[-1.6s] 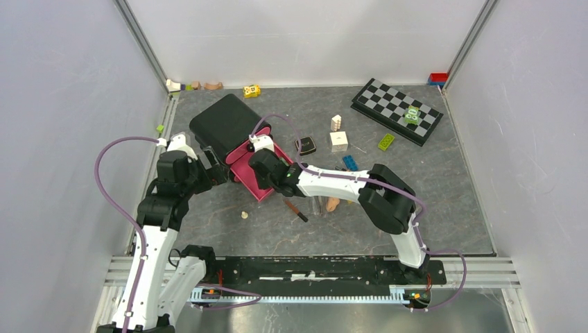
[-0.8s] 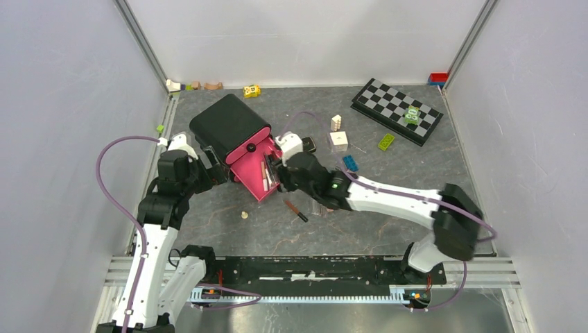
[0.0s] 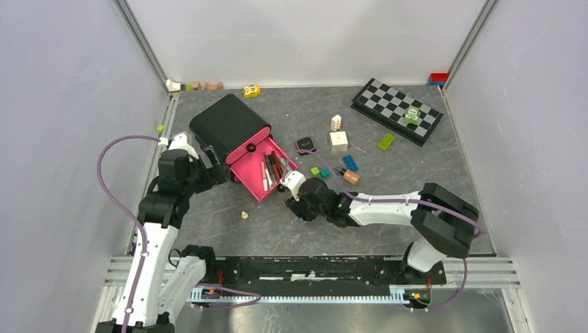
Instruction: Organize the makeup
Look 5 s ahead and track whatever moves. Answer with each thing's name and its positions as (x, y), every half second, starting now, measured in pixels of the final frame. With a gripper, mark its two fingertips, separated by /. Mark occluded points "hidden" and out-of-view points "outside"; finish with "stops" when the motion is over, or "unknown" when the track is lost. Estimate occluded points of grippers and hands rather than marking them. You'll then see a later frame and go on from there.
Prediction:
red-brown lip gloss with black cap: hidden hidden (299, 208) (286, 194) (271, 177) hidden hidden hidden hidden hidden (261, 181)
robot's right gripper: (296, 212)/(304, 201) (293, 214)/(299, 205) (298, 210)/(299, 208) (308, 192)/(310, 191) (274, 168)/(276, 167) (259, 175)/(260, 175) (255, 175)/(257, 175) (254, 175)/(255, 174) (253, 177)/(257, 175) (255, 165)/(260, 163) (317, 180)/(327, 176)

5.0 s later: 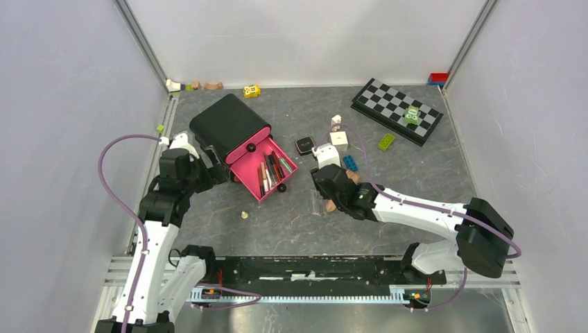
clear plastic packet: (316, 202) (316, 202) (316, 202) (316, 202) (316, 205) (314, 199) (313, 180) (285, 177) (266, 175) stops
peach makeup sponge: (333, 203) (333, 203) (333, 203) (333, 203) (332, 204) (333, 204) (340, 207) (347, 211) stops
robot's right gripper: (319, 182)/(330, 178) (323, 192)/(335, 186) (321, 189)/(334, 182) (319, 194)/(329, 189) (320, 195)/(321, 195) (317, 186)/(317, 186) (310, 163)/(310, 163) (282, 153)/(282, 153) (255, 166)/(255, 166) (258, 159)/(258, 159) (261, 158)/(261, 158)

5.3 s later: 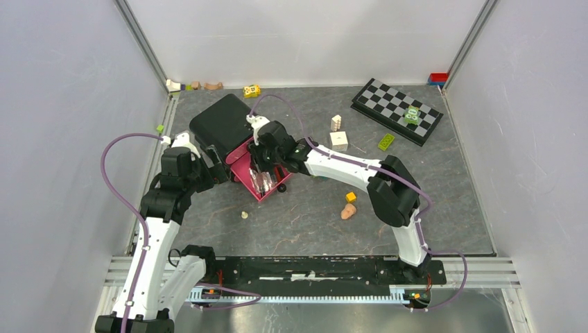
clear plastic packet: (264, 180) (264, 180) (264, 180) (263, 180) (263, 177) (265, 175) (270, 172) (276, 169) (280, 163) (281, 156) (271, 162)
robot's right gripper: (251, 166)/(256, 164) (237, 173)/(251, 166) (236, 180)/(250, 173) (253, 166)/(268, 158) (270, 171)/(282, 166) (271, 167)/(271, 167) (263, 153)/(263, 153) (265, 154)/(265, 154) (278, 143)/(278, 143) (281, 146)/(281, 146) (267, 154)/(269, 152)

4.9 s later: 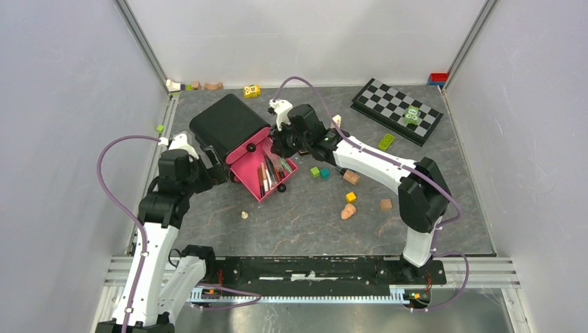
robot's left gripper: (202, 177)/(227, 168) (202, 177)/(227, 168) (203, 177)/(227, 168) (203, 177)/(228, 168) (204, 178)/(229, 169) (205, 152)/(229, 143) (213, 134)/(237, 127) (221, 130)/(244, 125) (223, 127)/(246, 122) (225, 126)/(248, 122) (220, 124)/(244, 120)
robot's right gripper: (271, 150)/(272, 150) (251, 166)/(259, 159) (260, 164)/(269, 157) (303, 148)/(325, 138) (332, 166)/(357, 159) (323, 150)/(348, 144) (310, 163)/(332, 159) (299, 176)/(320, 178) (294, 180)/(314, 187) (295, 185)/(301, 188) (286, 186)/(286, 186)

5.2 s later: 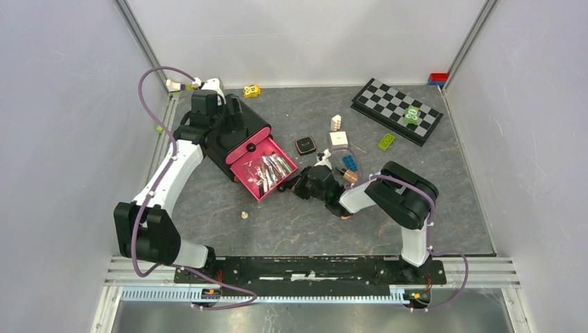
red-brown lip gloss with black cap: (260, 180) (252, 172) (246, 163) hidden hidden hidden hidden hidden hidden hidden hidden
clear plastic packet: (266, 170) (262, 163) (257, 156) hidden hidden hidden hidden hidden hidden hidden hidden
pink drawer with makeup pencils: (264, 169) (259, 165) (255, 160) (251, 159) stops
pink drawer with round powder puff: (248, 145) (248, 145) (248, 145) (248, 145) (248, 145) (248, 145) (248, 145) (248, 146) (251, 149) (255, 153) (256, 154)
robot's right gripper: (283, 184)/(283, 184) (276, 177)/(276, 177) (268, 171)/(268, 171) (259, 162)/(259, 162) (256, 157)/(256, 157) (264, 144)/(270, 147) (254, 145)/(261, 150) (249, 145)/(253, 148) (254, 150)/(257, 152) (263, 158)/(266, 160) (266, 161)/(270, 162)

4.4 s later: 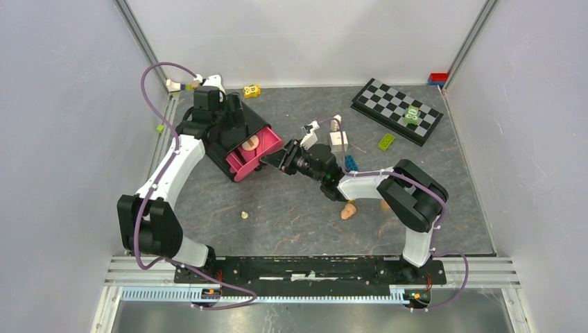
peach makeup sponge: (348, 212) (348, 212) (348, 212) (348, 212) (348, 212) (345, 212) (344, 212) (343, 211) (333, 195) (307, 162) (278, 142)
robot's left gripper: (220, 121)/(244, 117) (220, 121)/(244, 117) (220, 121)/(244, 117) (219, 125)/(243, 121) (216, 131)/(241, 127) (214, 136)/(239, 133) stops
robot's right gripper: (263, 158)/(266, 160) (266, 160)/(269, 162) (269, 164)/(276, 167) (315, 163)/(331, 163) (351, 196)/(371, 196) (343, 204)/(362, 206) (340, 205)/(357, 208) (338, 206)/(347, 207) (335, 192)/(341, 192) (304, 153)/(308, 153) (272, 137)/(276, 136)

